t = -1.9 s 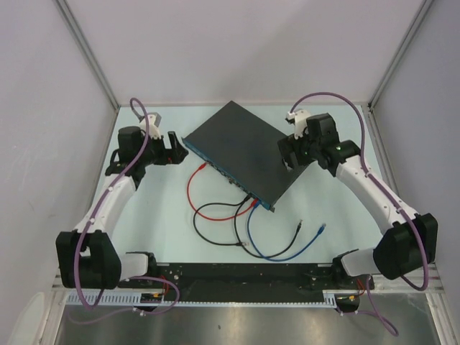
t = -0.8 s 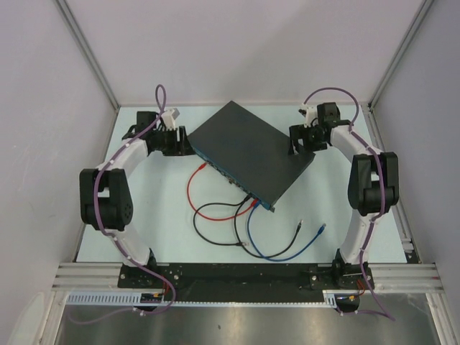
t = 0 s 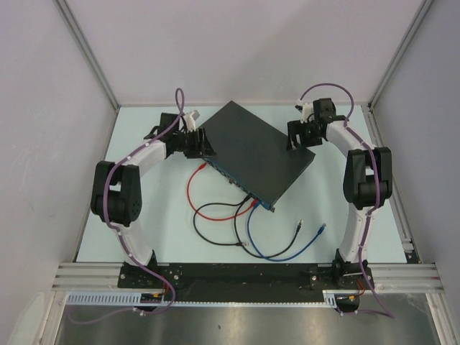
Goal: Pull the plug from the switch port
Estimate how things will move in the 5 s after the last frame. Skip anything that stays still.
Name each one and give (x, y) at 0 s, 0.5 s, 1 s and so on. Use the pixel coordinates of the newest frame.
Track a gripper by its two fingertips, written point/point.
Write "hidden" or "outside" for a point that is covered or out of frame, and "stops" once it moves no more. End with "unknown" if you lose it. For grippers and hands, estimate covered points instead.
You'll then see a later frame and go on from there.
red cable: (201, 214) (198, 215) (195, 216) (192, 217) stops
black cables: (236, 230) (233, 231) (229, 233) (226, 234) stops
blue cable: (273, 259) (270, 260) (267, 261) (264, 262) stops
robot's left gripper: (208, 155)/(216, 154) (200, 153)/(210, 151) (193, 152)/(203, 151) (193, 156)/(203, 155) (189, 159)/(198, 156) (193, 163)/(200, 160) (195, 164)/(200, 162) (198, 169)/(202, 167) stops
robot's right gripper: (287, 148)/(303, 145) (286, 145)/(303, 141) (293, 152)/(305, 149) (288, 158)/(299, 153) (280, 148)/(294, 143) (271, 159)/(273, 158) stops

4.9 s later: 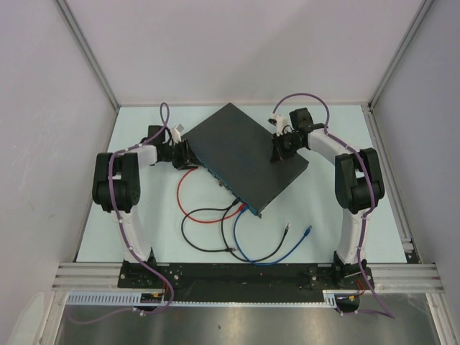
small silver plug module: hidden hidden hidden hidden hidden hidden (200, 170) (191, 176) (186, 183) stops
robot's left gripper: (198, 167)/(202, 165) (188, 178)/(195, 174) (194, 165)/(199, 162) (199, 166)/(202, 163) (202, 166)/(204, 164) (203, 166)/(203, 165) (198, 170)/(198, 170) (187, 173)/(187, 173) (167, 175)/(168, 174) (184, 179)/(189, 179) (183, 178)/(189, 178)

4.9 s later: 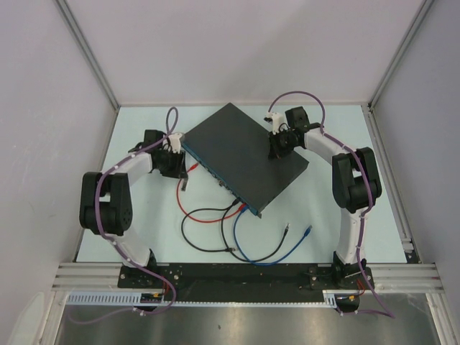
small silver plug module: (184, 185) (184, 185) (182, 183) (175, 174) (150, 174) (146, 178) stops
robot's left gripper: (182, 176)/(187, 177) (184, 181)/(189, 181) (189, 182)/(189, 182) (181, 171)/(181, 171) (150, 171)/(151, 171) (143, 173)/(152, 174) (200, 165)/(206, 165) (210, 173)/(215, 171) (212, 177)/(216, 175) (215, 180)/(219, 179) (213, 182)/(218, 181)

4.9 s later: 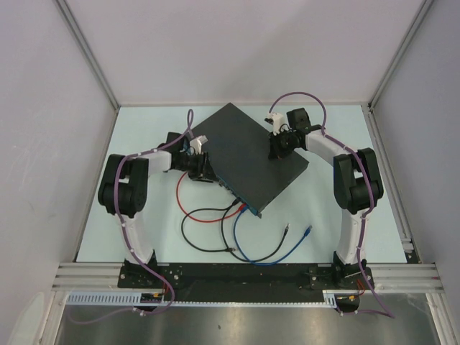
robot's left gripper: (214, 181)/(218, 181) (206, 187)/(212, 187) (215, 186)/(220, 185) (216, 183)/(220, 181) (217, 183)/(218, 182) (203, 187)/(208, 186) (214, 182)/(218, 180) (216, 181)/(220, 179) (217, 181)/(220, 179) (216, 183)/(219, 182) (201, 191)/(207, 190)

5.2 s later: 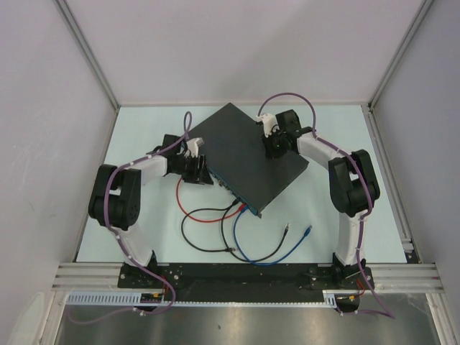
small silver plug module: hidden hidden hidden hidden (207, 183) (175, 178) (142, 175) (134, 177) (135, 180) stops
robot's left gripper: (206, 183)/(213, 183) (213, 178)/(219, 179) (219, 181)/(222, 181) (219, 182)/(220, 182) (206, 194)/(207, 194) (166, 181)/(167, 181) (140, 184)/(141, 184) (133, 184)/(134, 184) (130, 187)/(138, 182) (178, 174)/(187, 174) (204, 176)/(209, 174)
robot's right gripper: (267, 157)/(267, 157) (267, 157)/(267, 157) (267, 157)/(267, 157) (267, 156)/(267, 156) (267, 156)/(267, 156) (266, 155)/(266, 155) (264, 153)/(264, 153) (260, 153)/(263, 151) (257, 152)/(262, 148) (260, 151)/(265, 147) (271, 157)/(278, 154)

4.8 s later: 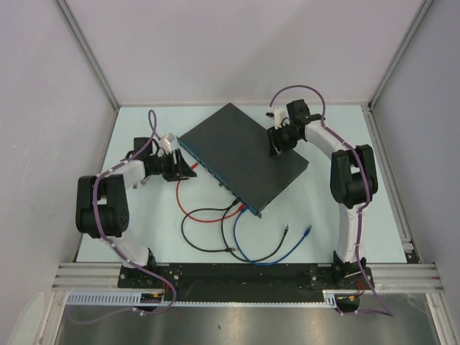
robot's left gripper: (190, 177)/(196, 175) (206, 183)/(211, 181) (214, 186)/(218, 184) (218, 184)/(222, 182) (222, 186)/(225, 184) (221, 186)/(223, 185) (197, 179)/(201, 179) (208, 186)/(212, 185) (213, 185)/(218, 183) (219, 185)/(222, 184) (222, 185)/(223, 185)
robot's right gripper: (270, 155)/(277, 152) (267, 160)/(274, 157) (259, 164)/(265, 160) (259, 164)/(265, 160) (258, 165)/(265, 161) (254, 167)/(261, 162) stops

